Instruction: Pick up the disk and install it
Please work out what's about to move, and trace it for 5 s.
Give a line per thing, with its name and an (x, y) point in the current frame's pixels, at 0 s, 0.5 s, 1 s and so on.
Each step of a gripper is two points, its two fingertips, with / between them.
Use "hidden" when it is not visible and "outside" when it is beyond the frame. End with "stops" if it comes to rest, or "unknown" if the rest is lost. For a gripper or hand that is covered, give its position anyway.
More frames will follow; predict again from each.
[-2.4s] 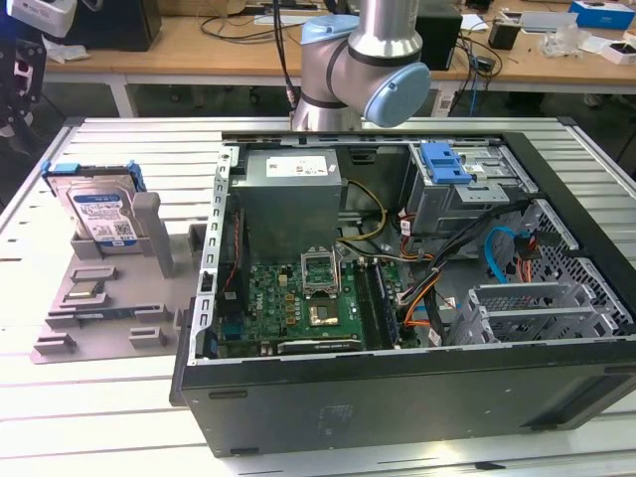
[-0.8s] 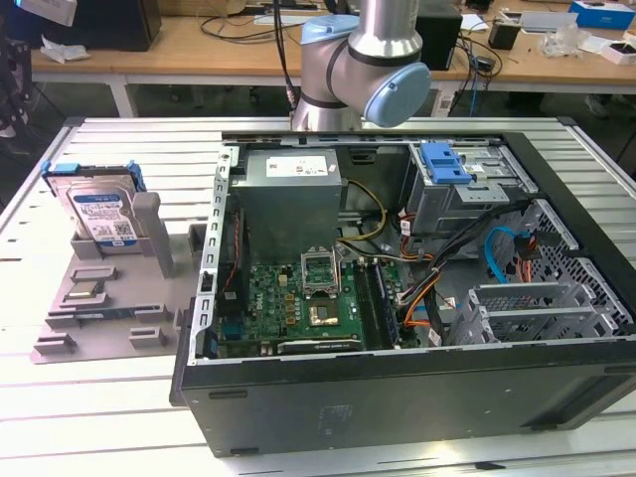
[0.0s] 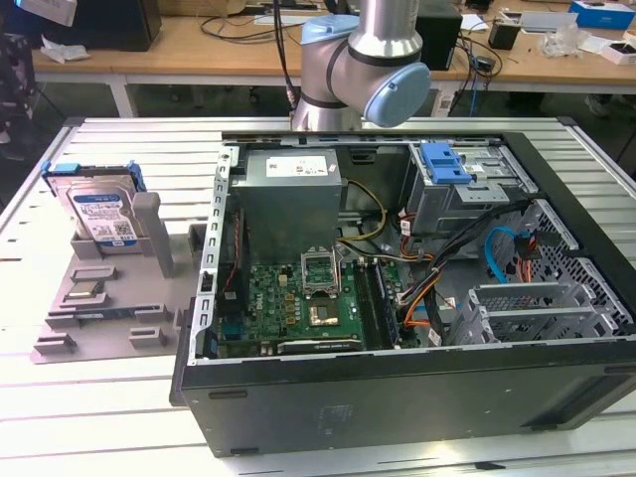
gripper: (32, 145)/(22, 158) (36, 138)/(16, 163) (37, 137)/(18, 162) (41, 138)/(23, 163) (51, 139)/(34, 164) (63, 141)/(48, 165) (73, 146)/(60, 169) (80, 153)/(68, 175) (84, 158)/(74, 180) (87, 166)/(78, 188) (90, 173)/(81, 195)

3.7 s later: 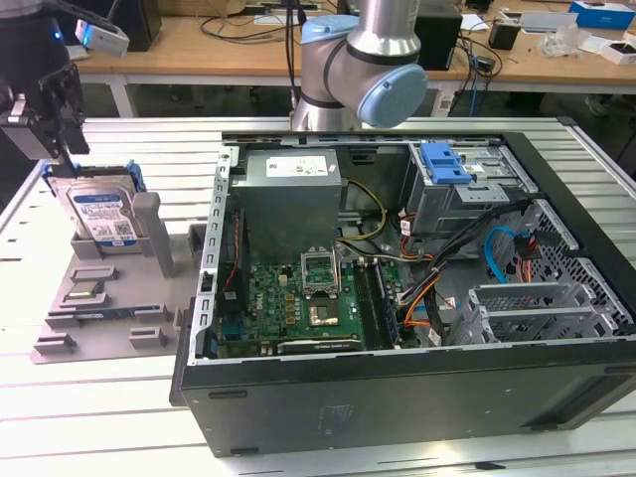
gripper: (81, 154)/(71, 176) (85, 161)/(76, 183) (88, 168)/(79, 191) (92, 175)/(83, 197) (95, 182)/(87, 204) (96, 184)/(88, 206) (100, 184)/(92, 206) (97, 184)/(88, 206) (94, 184)/(86, 206) (94, 185)/(86, 205) (93, 189)/(88, 203)

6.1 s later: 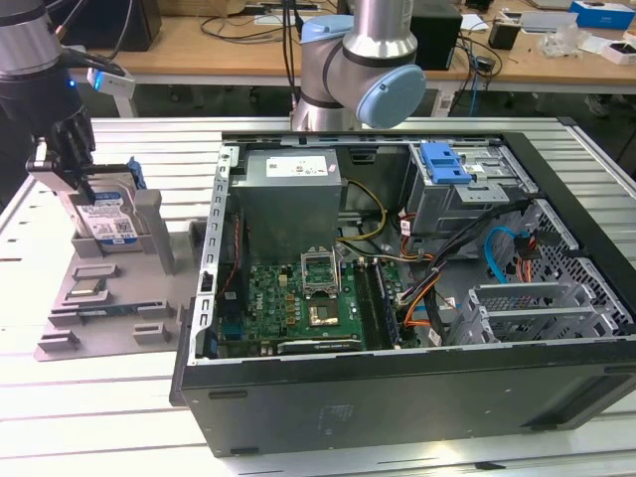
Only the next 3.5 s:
hard disk in blue caddy: (100, 203) (100, 201) (97, 197) (94, 188) (90, 179) (87, 170) (84, 161) (81, 152)
gripper: (93, 189)/(87, 203) (92, 189)/(87, 203) (89, 181)/(83, 194) (83, 168)/(78, 182) (79, 159)/(73, 172) (74, 149)/(68, 162) (70, 139)/(63, 153) (64, 126)/(57, 139)

